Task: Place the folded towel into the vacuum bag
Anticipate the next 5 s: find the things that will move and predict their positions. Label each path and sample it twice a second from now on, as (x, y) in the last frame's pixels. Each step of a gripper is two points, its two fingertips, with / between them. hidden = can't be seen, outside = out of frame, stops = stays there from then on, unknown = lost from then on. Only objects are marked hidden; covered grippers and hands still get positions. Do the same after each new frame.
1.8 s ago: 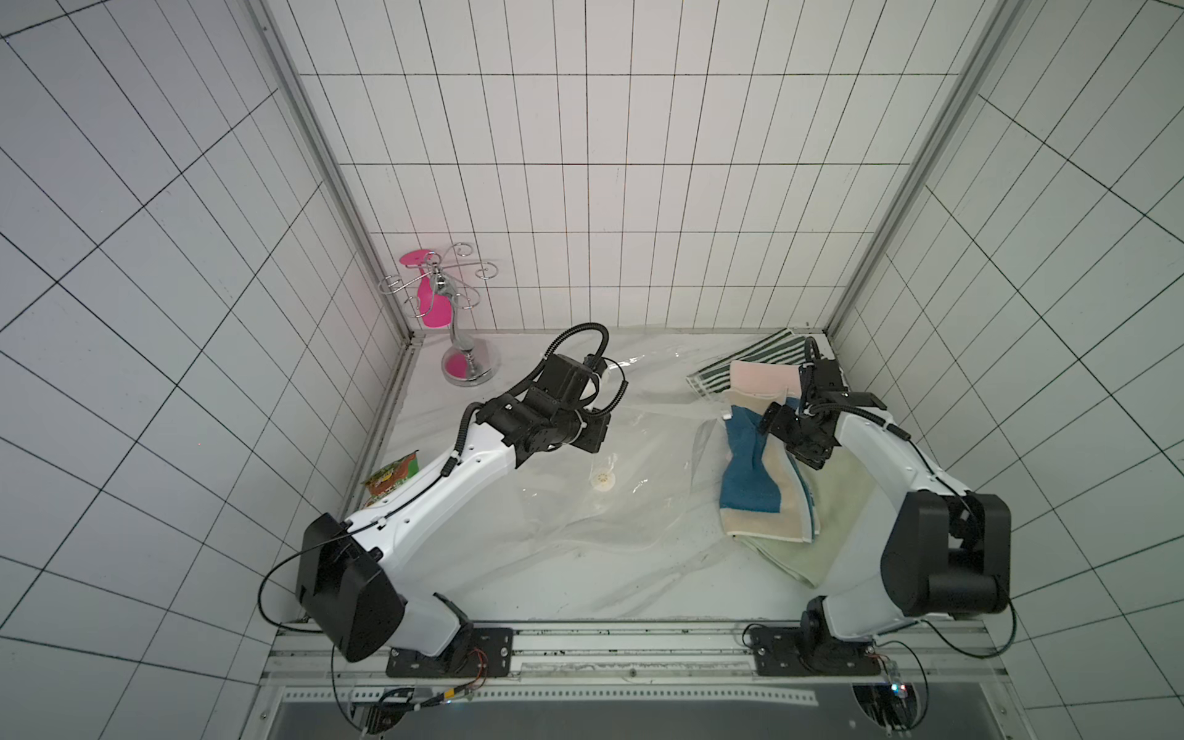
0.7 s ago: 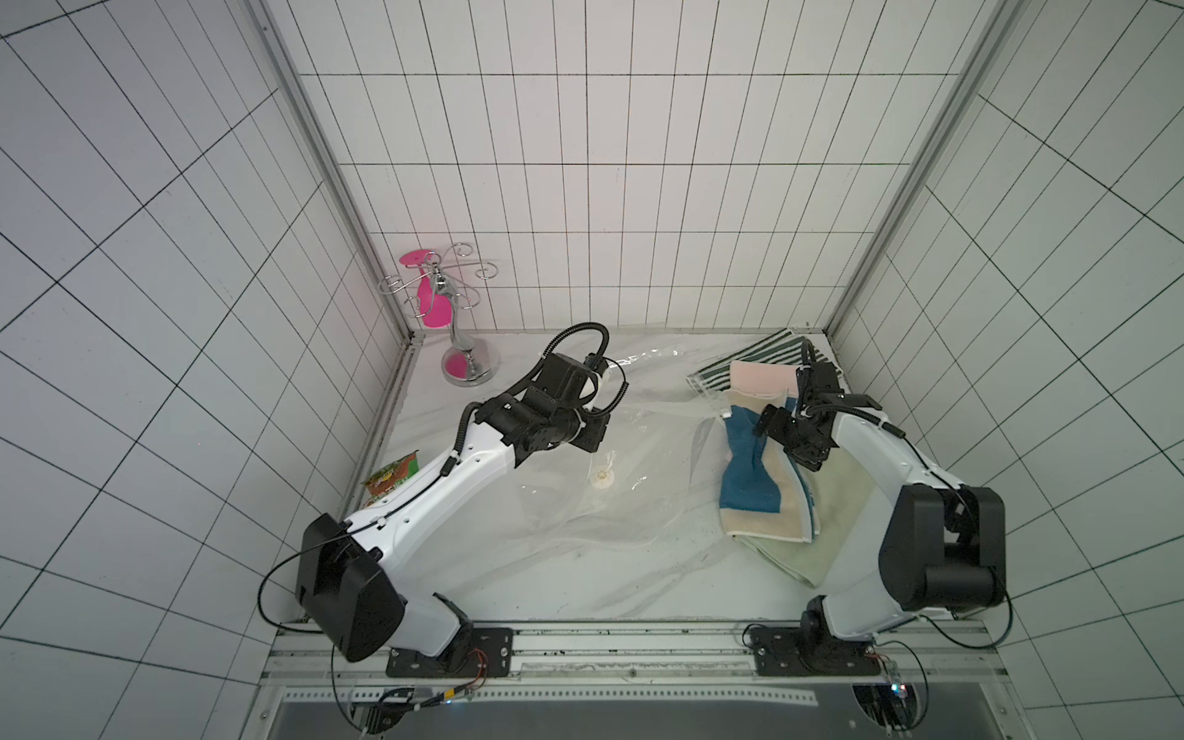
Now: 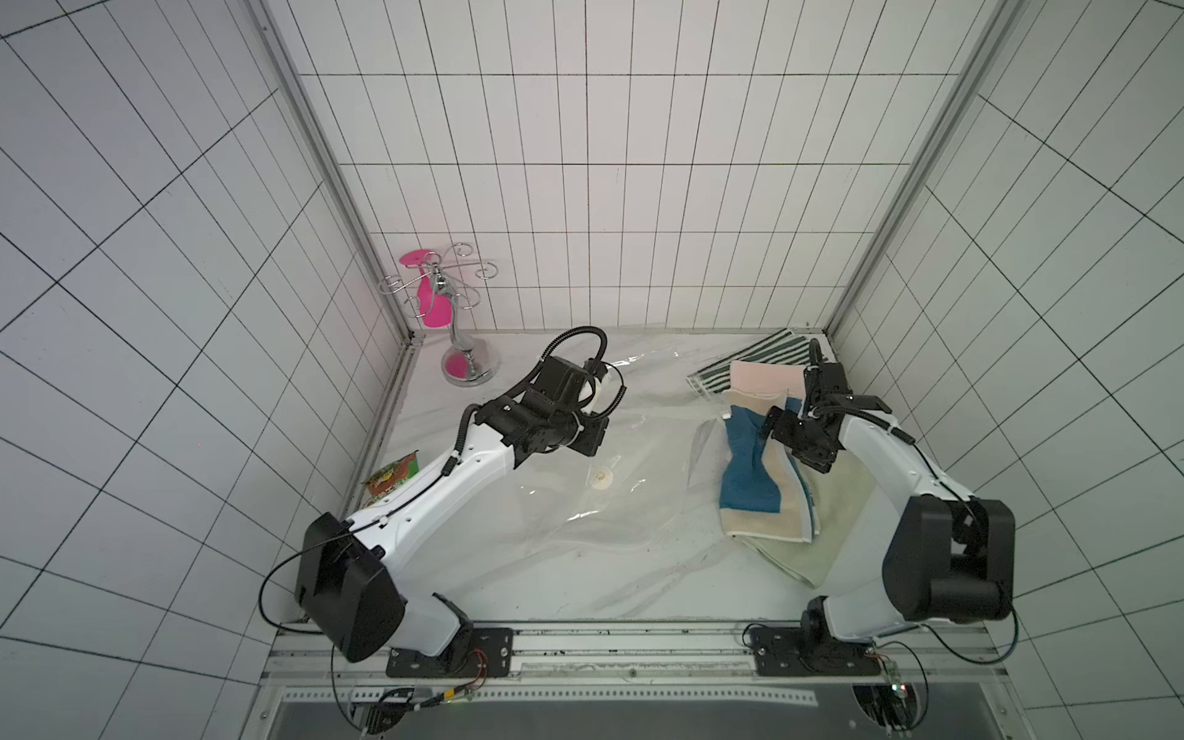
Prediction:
blue and cream folded towel: (766, 470) (762, 470) (761, 470) (759, 470) (758, 468) (758, 457) (777, 429) (718, 480) (701, 511) (668, 518) (674, 502)
robot's left gripper: (601, 429)/(601, 430) (599, 429)/(600, 429) (576, 425)/(577, 425) (572, 423)/(573, 423) (576, 425)/(576, 425) (589, 430)/(590, 430) (621, 429)/(621, 429) (637, 403)/(637, 403) (639, 393)/(640, 393) (641, 387)/(641, 388) (640, 382)/(640, 382)
robot's right gripper: (761, 436)/(802, 460) (760, 444)/(773, 447) (724, 448)/(763, 453) (704, 455)/(749, 458) (730, 455)/(755, 454) (755, 437)/(760, 437) (774, 417)/(779, 417) (699, 469)/(703, 469) (691, 512)/(695, 511) (642, 501)/(646, 499) (665, 488)/(669, 487)

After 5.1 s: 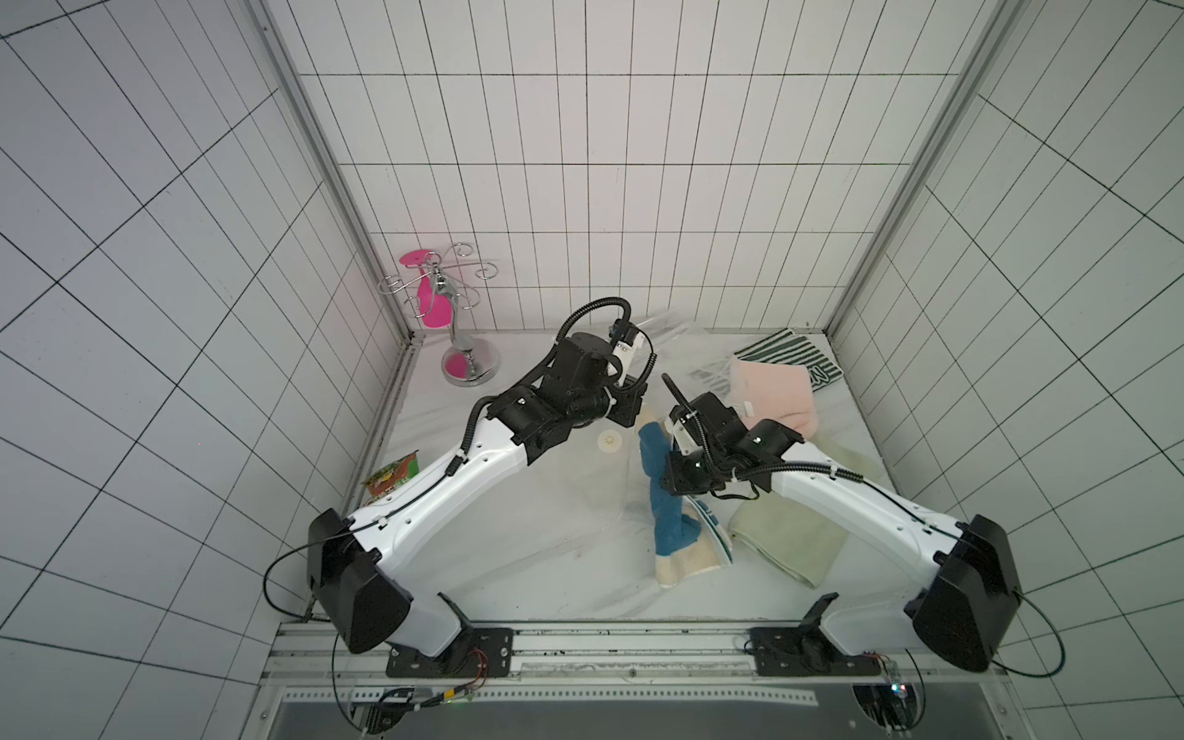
blue and cream folded towel: (677, 498) (657, 464) (657, 465) (657, 466) (652, 467) (646, 468) (640, 470) (637, 468) (635, 467) (634, 473) (633, 481)
robot's left gripper: (646, 389)/(647, 389) (655, 425)/(656, 425) (653, 428)/(654, 428) (659, 427)/(660, 427) (658, 418)/(659, 419) (651, 410)/(651, 410) (640, 414)/(641, 414) (640, 419)/(641, 419) (638, 419)/(639, 419) (649, 431)/(649, 431) (662, 447)/(663, 447)
robot's right gripper: (661, 484)/(665, 484) (643, 438)/(646, 439) (642, 449)/(646, 450) (651, 449)/(655, 449) (640, 450)/(649, 450) (631, 459)/(666, 459) (631, 490)/(669, 487) (630, 502)/(670, 503) (640, 495)/(643, 495) (642, 507)/(645, 505) (643, 513)/(649, 507)

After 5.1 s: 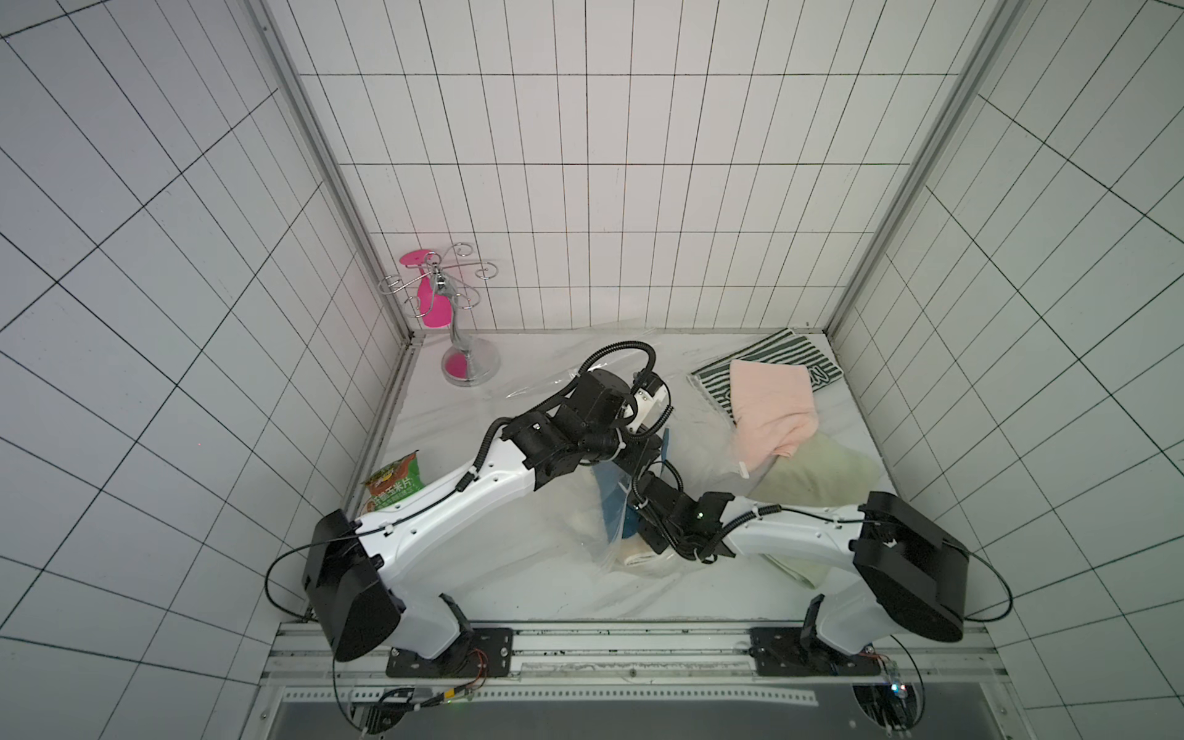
robot's left gripper: (660, 443)/(660, 444) (657, 422)/(657, 422) (656, 413)/(657, 413) (648, 407)/(648, 408) (652, 402)/(653, 402) (649, 402)/(650, 402) (647, 401)/(648, 401) (659, 401)/(660, 401) (679, 410)/(679, 410) (660, 418)/(661, 419) (663, 421)/(663, 421)
robot's right gripper: (646, 519)/(656, 509) (645, 511)/(682, 492) (634, 514)/(670, 496) (644, 500)/(655, 494) (653, 496)/(658, 493) (654, 496)/(659, 493) (653, 495)/(659, 492) (645, 507)/(649, 503) (617, 479)/(621, 475) (627, 528)/(646, 517) (663, 511)/(680, 504)

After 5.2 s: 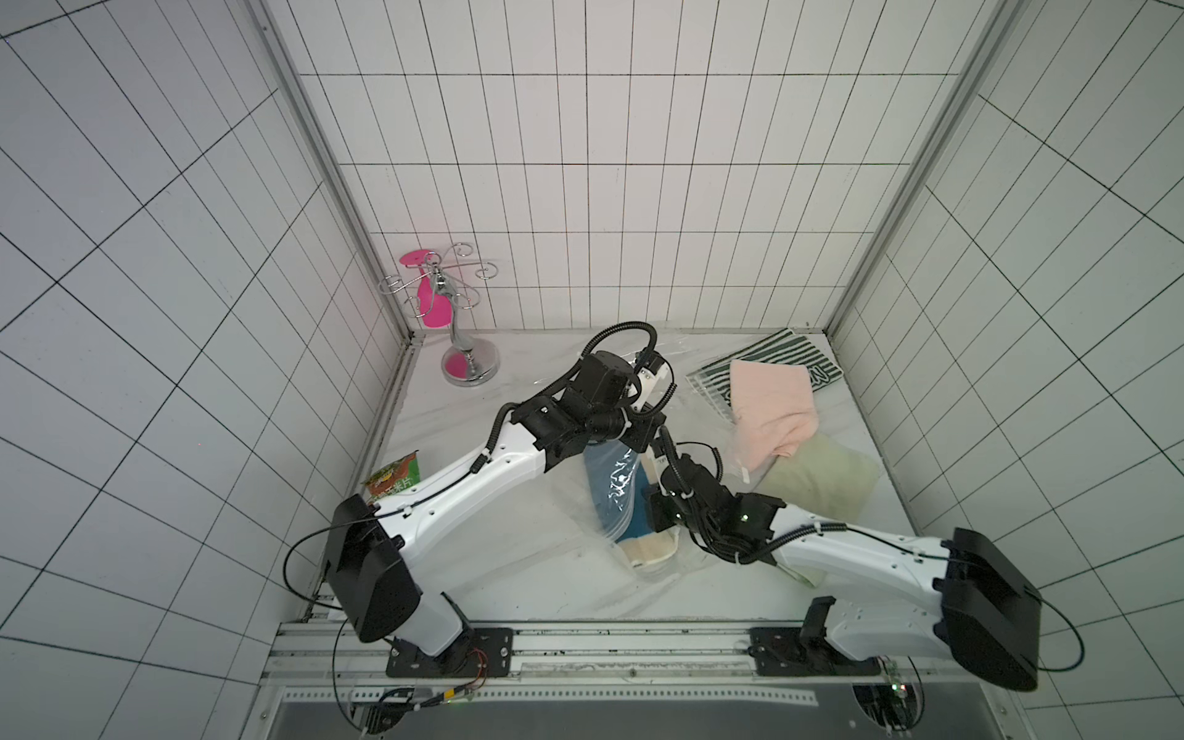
blue and cream folded towel: (629, 485) (623, 477) (614, 467) (609, 457) (603, 443) (596, 427) (603, 433) (613, 447) (621, 457) stops
robot's left gripper: (663, 419)/(663, 419) (658, 409)/(659, 410) (659, 412)/(659, 412) (664, 436)/(664, 436) (659, 439)/(660, 440) (656, 449)/(657, 450) (642, 456)/(642, 456) (652, 465)/(653, 465) (641, 442)/(647, 446) (583, 439)/(618, 464) (574, 448)/(609, 475)
robot's right gripper: (641, 491)/(642, 491) (629, 489)/(635, 488) (612, 486)/(626, 484) (599, 468)/(612, 462) (585, 443)/(600, 435) (575, 421)/(593, 414) (583, 449)/(601, 443) (597, 462)/(628, 454) (602, 463)/(634, 456) (605, 474)/(635, 460) (608, 489)/(638, 477)

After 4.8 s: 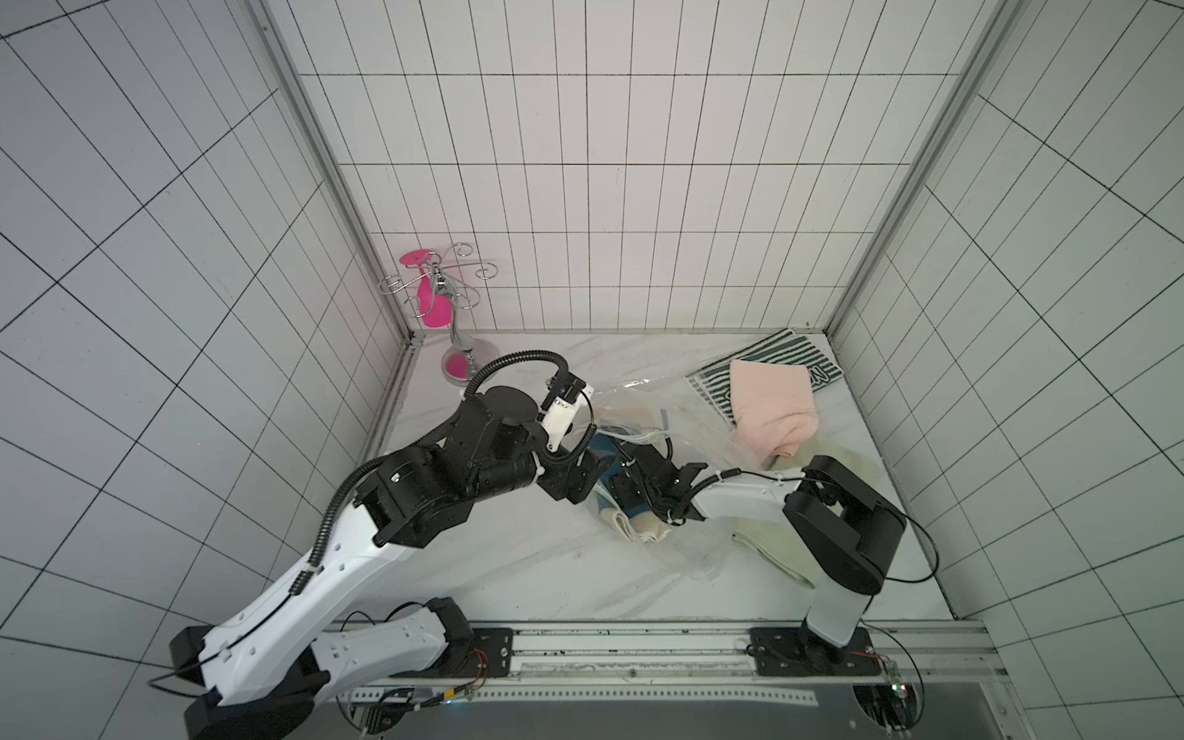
blue and cream folded towel: (625, 464) (623, 462) (617, 456) (610, 451) (613, 455) (607, 452) (591, 446) (572, 440) (565, 431) (558, 422) (554, 418)
clear plastic vacuum bag: (616, 453) (616, 453) (615, 453) (610, 452) (609, 453) (604, 452) (597, 449) (590, 446) stops
robot's left gripper: (573, 429)/(613, 458) (571, 454)/(591, 466) (533, 434)/(570, 446) (563, 443)/(564, 443) (549, 501)/(549, 501) (570, 494)/(571, 494) (568, 487)/(569, 487) (576, 478)/(576, 479) (572, 487)/(573, 487) (565, 485)/(565, 486) (565, 482)/(565, 482)
robot's right gripper: (608, 486)/(638, 473) (606, 486)/(636, 475) (591, 468)/(621, 458) (588, 462)/(618, 453) (589, 467)/(625, 452) (597, 462)/(636, 449) (598, 446)/(601, 445) (554, 438)/(557, 435) (546, 417)/(555, 414) (551, 431)/(575, 422) (571, 472)/(587, 466)

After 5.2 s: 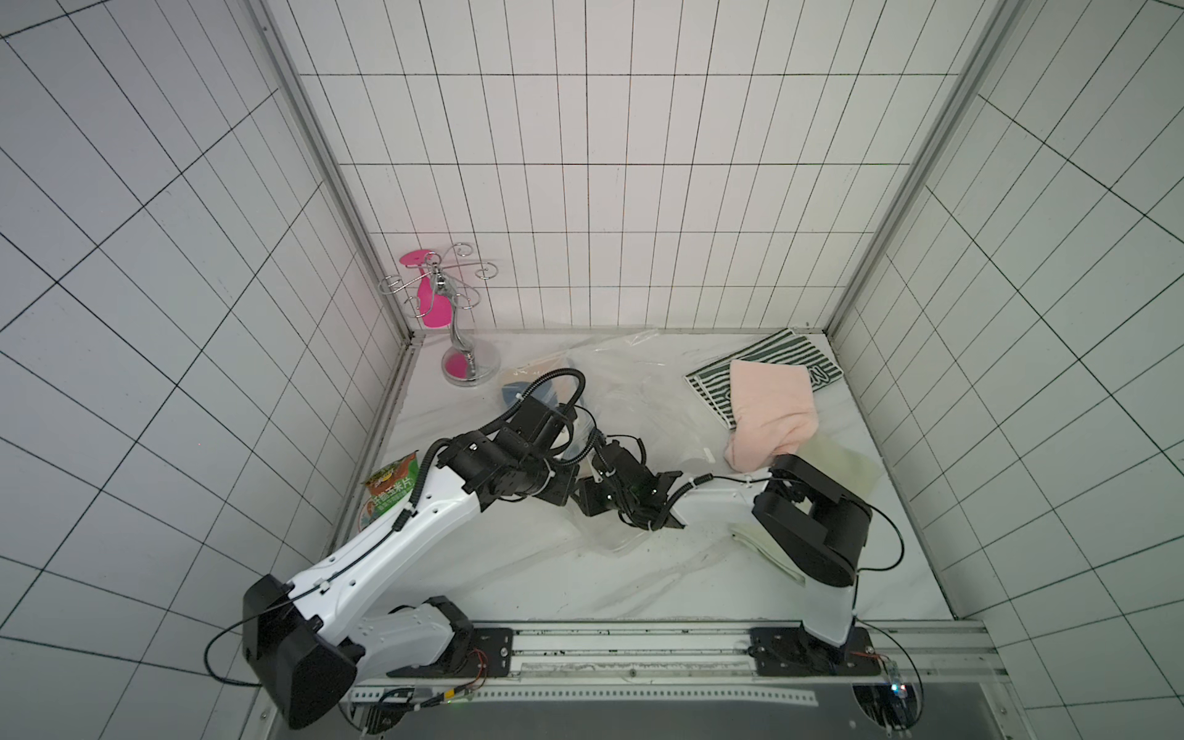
robot's left gripper: (568, 482)/(568, 482) (567, 492)/(568, 492) (554, 486)/(555, 487) (539, 492)/(568, 503) (583, 433)/(619, 452) (577, 388)/(626, 405) (592, 392)/(633, 404) (619, 409)/(655, 424) stops
robot's right gripper: (572, 490)/(585, 487) (558, 454)/(572, 452) (579, 498)/(600, 495) (616, 480)/(631, 486) (652, 514)/(674, 525) (734, 506)/(765, 525) (782, 484)/(826, 518) (810, 479)/(843, 513) (793, 460)/(831, 491) (766, 485)/(798, 505) (772, 493)/(774, 495)

